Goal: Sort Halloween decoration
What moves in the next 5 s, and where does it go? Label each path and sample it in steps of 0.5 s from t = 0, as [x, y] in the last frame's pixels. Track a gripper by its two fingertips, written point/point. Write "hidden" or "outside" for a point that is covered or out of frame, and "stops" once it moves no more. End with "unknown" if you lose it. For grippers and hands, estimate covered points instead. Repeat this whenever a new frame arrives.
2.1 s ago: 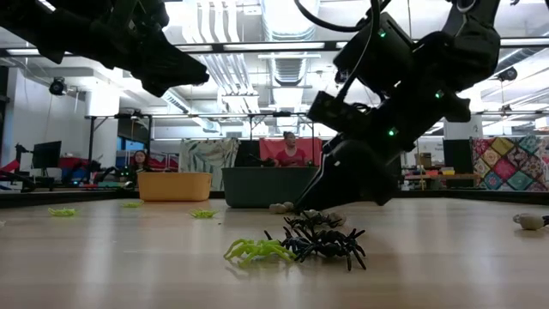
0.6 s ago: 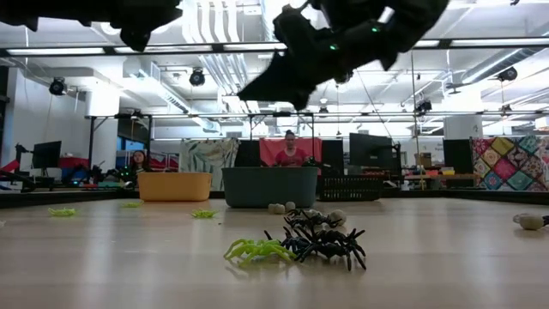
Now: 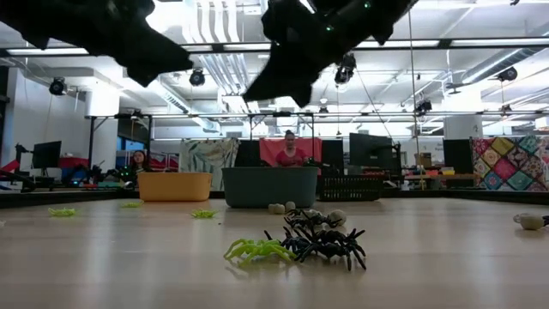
small black spider: [296, 213] [296, 213] [296, 213] [296, 213] [296, 213] [293, 215] [288, 207] [265, 142] [256, 129] [251, 122] [234, 134]
robot's left gripper: [192, 66]/[190, 59] [224, 79]/[222, 72] [240, 69]/[237, 61] [241, 67]/[238, 59] [241, 67]/[239, 59] [241, 67]/[239, 59] [239, 72]/[237, 65] [235, 85]/[230, 78] [248, 135]/[240, 129] [258, 132]/[255, 128] [251, 134]/[251, 134]
robot's right gripper: [247, 98]/[247, 98] [325, 147]/[325, 147] [317, 172]/[317, 172] [310, 191]/[306, 188] [303, 223]/[299, 217] [300, 221]/[299, 219] [289, 199]/[289, 199] [273, 138]/[273, 138] [264, 124]/[264, 124] [258, 116]/[258, 117] [264, 122]/[264, 126]

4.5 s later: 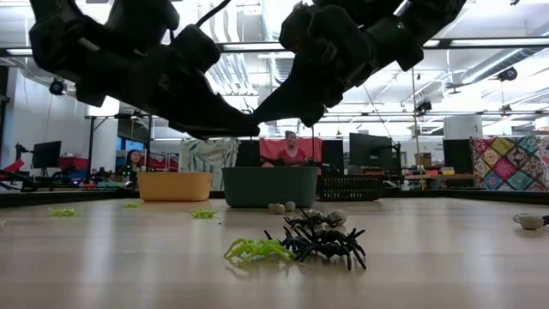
small black spider: [251, 122] [234, 134] [204, 132] [176, 161] hidden hidden hidden hidden hidden hidden hidden
robot's left gripper: [258, 132]/[255, 128] [251, 134]/[251, 134] [203, 131]/[203, 131] [174, 162]/[174, 162] [174, 175]/[174, 175] [169, 176]/[169, 176] [162, 177]/[167, 177] [175, 155]/[181, 156] [215, 97]/[219, 94] [232, 70]/[234, 65] [230, 72]/[233, 67]
robot's right gripper: [258, 116]/[258, 117] [264, 122]/[264, 126] [289, 94]/[293, 101] [295, 104]/[298, 108] [313, 130]/[315, 128] [322, 137]/[326, 134] [322, 123]/[328, 124] [390, 117]/[396, 126] [486, 130]/[490, 136] outside outside

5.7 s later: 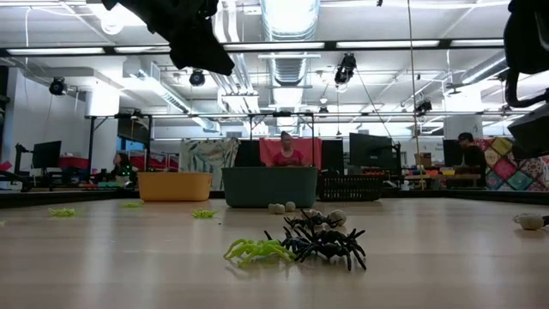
small white skull: hidden hidden [518, 162] [388, 127] [353, 130] [350, 146] [347, 162] hidden hidden hidden hidden
green toy spider: [131, 205] [131, 205] [131, 205] [131, 205] [131, 205] [131, 205] [131, 205] [131, 205] [131, 205] [132, 203] [136, 190]
robot's left gripper: [230, 73]/[232, 68] [230, 73]/[232, 68] [230, 73]/[232, 68] [233, 69]/[235, 64] [228, 77]/[231, 71] [230, 75]/[233, 69] [204, 108]/[208, 102] [147, 159]/[155, 159] [126, 201]/[133, 207] [130, 204]/[131, 206] [127, 196]/[127, 196]
robot's right gripper: outside outside [544, 163]/[544, 163] [391, 127]/[391, 127] [336, 127]/[336, 127] [346, 171]/[346, 171] [336, 157]/[339, 157] [318, 131]/[321, 132] [313, 126]/[315, 127] stops

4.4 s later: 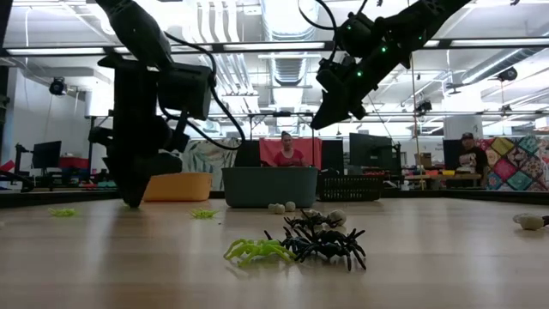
green toy spider: [131, 205] [136, 193] [176, 135] [241, 88] [272, 122] hidden hidden hidden hidden hidden hidden
robot's left gripper: [129, 203]/[133, 207] [125, 202]/[125, 202] [167, 138]/[167, 138] [238, 89]/[238, 89] [277, 125]/[277, 125] [283, 148]/[283, 148] [282, 150]/[284, 149] [275, 149]/[276, 146] [279, 142]/[275, 140] [275, 145]/[271, 144] [281, 163]/[279, 162]
robot's right gripper: [313, 126]/[315, 127] [315, 129]/[317, 130] [311, 126]/[312, 127] [312, 111]/[313, 113] [319, 102]/[319, 104] [323, 110]/[323, 113] [316, 99]/[316, 102] [318, 89]/[318, 92] [327, 43]/[326, 48] [329, 35]/[327, 40] [329, 34]/[327, 39]

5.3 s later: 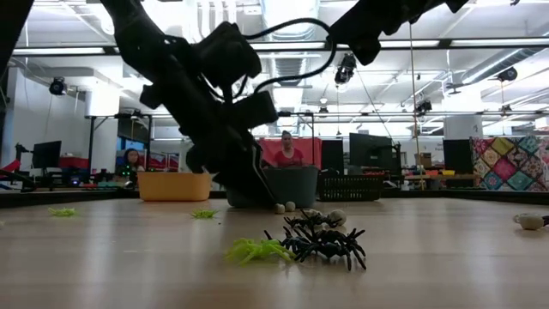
robot's left gripper: [275, 205]/[273, 208] [276, 209]/[274, 212] [284, 199]/[284, 201] [279, 191]/[278, 192] [259, 153]/[256, 153] [254, 163]/[252, 163] [253, 167]/[251, 167] [270, 184]/[268, 184] [272, 202]/[270, 204] [273, 200]/[271, 201] [277, 191]/[276, 191]
robot's right gripper: [330, 35]/[328, 40] [330, 36]/[328, 41] [330, 46]/[329, 51] [340, 79]/[339, 83] [334, 157]/[333, 159] [328, 167]/[328, 168] [329, 164]/[329, 166] [329, 138]/[328, 141] [329, 138]/[328, 140] [330, 138]/[329, 141] [343, 158]/[342, 162]

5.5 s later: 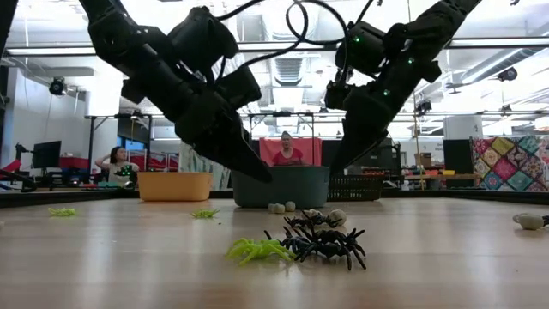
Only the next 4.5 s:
small white skull: [276, 209] [276, 209] [276, 209] [276, 209] [276, 209] [277, 209] [276, 195] [274, 175] hidden hidden
robot's left gripper: [270, 180]/[268, 180] [252, 166]/[249, 165] [247, 132]/[243, 128] [265, 161]/[263, 158] [276, 198]/[276, 201] [281, 209]/[281, 212] [276, 205]/[276, 205] [280, 130]/[280, 130] [294, 90]/[294, 90] [324, 134]/[324, 134]
robot's right gripper: [334, 169]/[334, 170] [340, 160]/[339, 163] [318, 165]/[319, 165] [332, 152]/[331, 154] [340, 117]/[338, 121] [339, 116]/[337, 119] [339, 116]/[337, 119] [348, 101]/[346, 105] [368, 79]/[366, 83] [373, 66]/[370, 70]

